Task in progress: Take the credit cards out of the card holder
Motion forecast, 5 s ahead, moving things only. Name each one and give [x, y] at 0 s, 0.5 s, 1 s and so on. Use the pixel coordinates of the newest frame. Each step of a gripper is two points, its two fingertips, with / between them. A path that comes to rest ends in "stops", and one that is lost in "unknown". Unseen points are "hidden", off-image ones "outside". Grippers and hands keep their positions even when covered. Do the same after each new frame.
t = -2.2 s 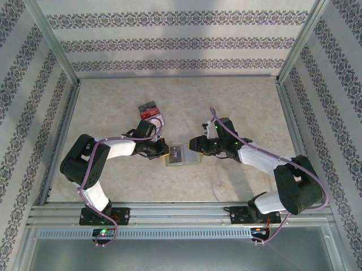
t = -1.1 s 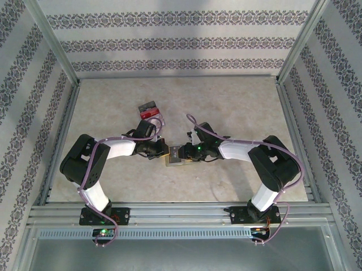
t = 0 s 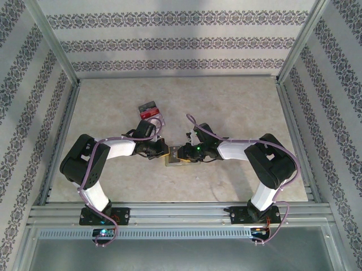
robot's right gripper: [177, 157]/[180, 158] [176, 157]/[180, 159] [176, 157]/[180, 158] [177, 156]/[180, 158] [180, 155]/[184, 157] [182, 150]/[186, 152] [179, 150]/[183, 152] [178, 152]/[182, 154] [177, 151]/[181, 153] stops

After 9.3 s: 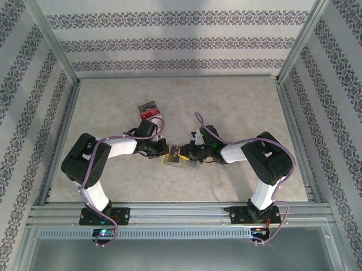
robot's right gripper: [178, 154]/[179, 155] [180, 155]/[180, 156] [182, 156]/[183, 156] stops

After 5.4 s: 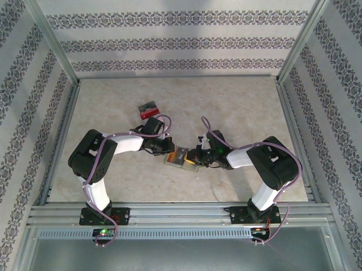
black credit card: [181, 156] [184, 158] [188, 159] [191, 159] [193, 155] [191, 146] [189, 143] [186, 143] [183, 143] [183, 145] [181, 146]
robot's left gripper: [174, 152]/[174, 152] [174, 152]/[174, 152] [174, 152]/[174, 151] [174, 151]/[174, 151] [171, 143]/[177, 142] [160, 123]/[169, 127] [162, 132]/[168, 146] [174, 138]/[175, 152] [181, 142]/[182, 152] [182, 148]/[182, 149] [176, 147]/[176, 147]
robot's right gripper: [185, 159]/[185, 159] [188, 160]/[188, 160] [192, 162]/[192, 162] [196, 162]/[196, 162] [200, 157]/[200, 157] [197, 143]/[197, 143] [198, 145]/[198, 145] [195, 150]/[195, 150] [192, 153]/[192, 153] [192, 151]/[192, 148] [196, 157]/[199, 133]

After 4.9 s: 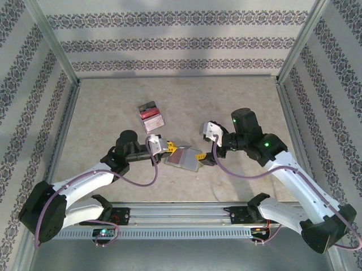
black credit card: [181, 147] [180, 145] [180, 145] [180, 145] [187, 137] [190, 141] [192, 143] [193, 144] [194, 144] [194, 141] [191, 132]
clear card stand with cards: [151, 117] [151, 117] [151, 117] [151, 117] [151, 117] [151, 117] [151, 117] [151, 117] [159, 118] [169, 121] [173, 123]
robot's left gripper: [176, 148]/[176, 148] [176, 145]/[176, 145] [175, 145]/[176, 145] [172, 136]/[177, 151] [142, 117]/[158, 127] [120, 114]/[135, 105] [132, 120]/[141, 107] [137, 113]/[145, 99] [145, 111]/[154, 98] [158, 115]/[168, 103] [160, 118]/[171, 107]
robot's right gripper: [196, 155]/[200, 134] [187, 153]/[186, 133] [183, 149]/[182, 139] [182, 144]/[182, 144] [191, 138]/[191, 138] [194, 141]/[194, 141] [197, 144]/[197, 144] [198, 145]/[198, 145] [198, 145]/[198, 145] [199, 143]/[199, 143] [197, 132]/[197, 132]

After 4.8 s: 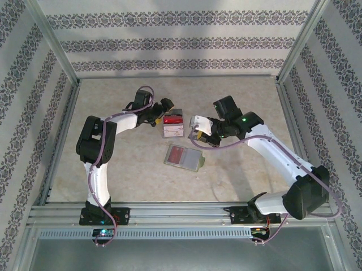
black credit card: [195, 136] [185, 126] [175, 115] [172, 113] stops
robot's left gripper: [162, 118]/[173, 107] [146, 109]/[158, 99] [126, 122]/[141, 114] [121, 138]/[136, 130] [120, 138]/[136, 130] [119, 138]/[135, 130] [120, 139]/[136, 131] [120, 140]/[136, 131] [121, 139]/[136, 131] [131, 142]/[142, 135] [146, 150]/[156, 145]
robot's right gripper: [199, 137]/[199, 137] [190, 123]/[190, 123] [181, 113]/[181, 112] [175, 110]/[175, 110] [174, 111]/[174, 111] [174, 111]/[174, 111] [173, 112]/[173, 112] [173, 113]/[173, 110] [172, 112]/[172, 107] [180, 110]/[185, 99] [198, 122]/[216, 112]

